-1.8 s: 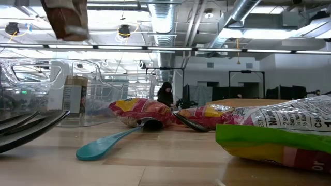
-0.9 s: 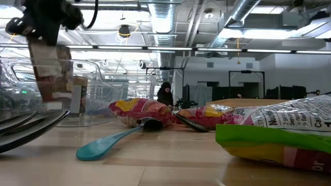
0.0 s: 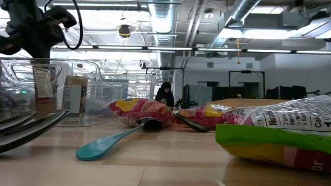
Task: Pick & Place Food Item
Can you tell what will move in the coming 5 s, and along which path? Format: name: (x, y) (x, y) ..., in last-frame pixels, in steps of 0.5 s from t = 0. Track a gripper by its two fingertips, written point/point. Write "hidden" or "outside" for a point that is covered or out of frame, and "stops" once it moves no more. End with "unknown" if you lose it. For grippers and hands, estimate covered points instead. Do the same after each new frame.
brown snack pouch: (45, 90) (48, 92) (53, 93) (58, 93) (61, 94) (62, 93) (62, 93) (63, 93) (63, 94) (65, 93) (66, 93)
tan spice jar with barcode: (75, 97) (75, 97) (76, 97) (78, 97) (80, 98) (81, 98) (82, 98) (82, 98) stops
robot's left gripper: (47, 67)/(47, 67) (49, 70)/(49, 70) (54, 73)/(54, 73) (62, 74)/(62, 74) (67, 75)/(67, 75) (68, 80)/(68, 80) (71, 76)/(71, 76) (68, 72)/(68, 72) (72, 73)/(72, 73) (73, 73)/(73, 73) (76, 73)/(76, 73)

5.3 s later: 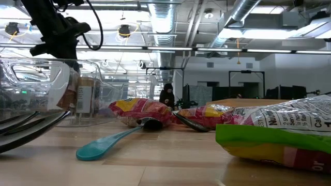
robot's left gripper: (78, 69)/(78, 69) (74, 74)/(74, 74) (75, 72)/(75, 72) (76, 76)/(76, 76) (79, 75)/(79, 75) (75, 76)/(79, 75) (73, 67)/(82, 63) (103, 16)/(104, 2) (117, 3)/outside (117, 2)/outside (115, 3)/outside

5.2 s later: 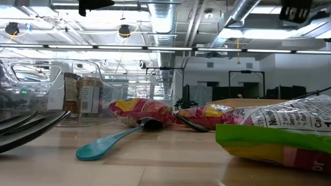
small clear spice bottle: hidden hidden hidden hidden hidden hidden (307, 70) (248, 30) (215, 19) (211, 16) (208, 14)
robot's left gripper: (115, 2)/outside (116, 1)/outside (118, 2)/outside (118, 1)/outside outside outside outside (122, 1)/outside outside outside outside
robot's right gripper: outside/(284, 4) outside/(324, 40) outside/(317, 71) outside/(324, 112) outside outside (330, 63)/(311, 73) (238, 13)/(237, 22) (218, 22)/(219, 28) (213, 18)/(215, 25) (211, 16)/(212, 23)

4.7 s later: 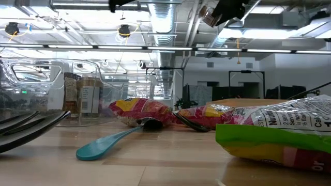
small clear spice bottle: (209, 15) (208, 13) (207, 10) (207, 9) (207, 8) (203, 12) (180, 20) (138, 23) (100, 25) (78, 36) (82, 66)
robot's left gripper: outside outside (202, 5)/outside (204, 9)/outside (205, 6)/outside (205, 6)/outside (182, 21)/(184, 13) (134, 18)/(132, 7) (103, 17)/(99, 5) (86, 39)/(85, 30) (85, 66)/(91, 60)
robot's right gripper: (213, 18)/(214, 25) (210, 15)/(212, 22) (211, 13)/(212, 20) (210, 11)/(211, 19) (210, 11)/(211, 18) (206, 5)/(207, 17) (214, 4)/(216, 16) (226, 9)/(227, 20) stops

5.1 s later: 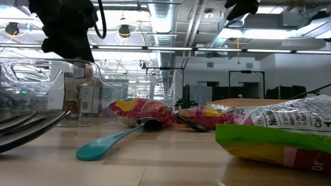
small clear spice bottle: (83, 72) (92, 99) (95, 100) (98, 100) (99, 101) (101, 102) stops
robot's left gripper: (86, 70)/(92, 65) (93, 92)/(100, 90) (96, 96)/(104, 95) (99, 93)/(112, 92) (106, 71)/(112, 67) (87, 68)/(87, 68) (93, 98)/(93, 98) (97, 100)/(97, 100) (103, 99)/(103, 99) (108, 53)/(108, 53) outside
robot's right gripper: (225, 9)/(227, 20) (225, 10)/(227, 21) (225, 10)/(227, 21) (225, 10)/(227, 21) (225, 10)/(227, 21) (224, 14)/(227, 25) (222, 14)/(225, 25) (222, 14)/(224, 24) (221, 13)/(224, 24) (221, 13)/(224, 24) (218, 4)/(220, 16)

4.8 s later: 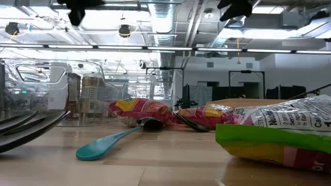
robot's left gripper: (105, 1)/(105, 1) outside outside outside outside outside (107, 2)/outside outside stops
robot's right gripper: (218, 8)/(220, 20) (218, 4)/(220, 16) (218, 4)/(220, 16) (233, 19)/(237, 30) (251, 45)/(258, 59) (260, 56)/(277, 74) (253, 35)/(234, 48) (278, 99)/(245, 95) (261, 108)/(230, 101) (235, 93)/(208, 84) (265, 91)/(232, 87)

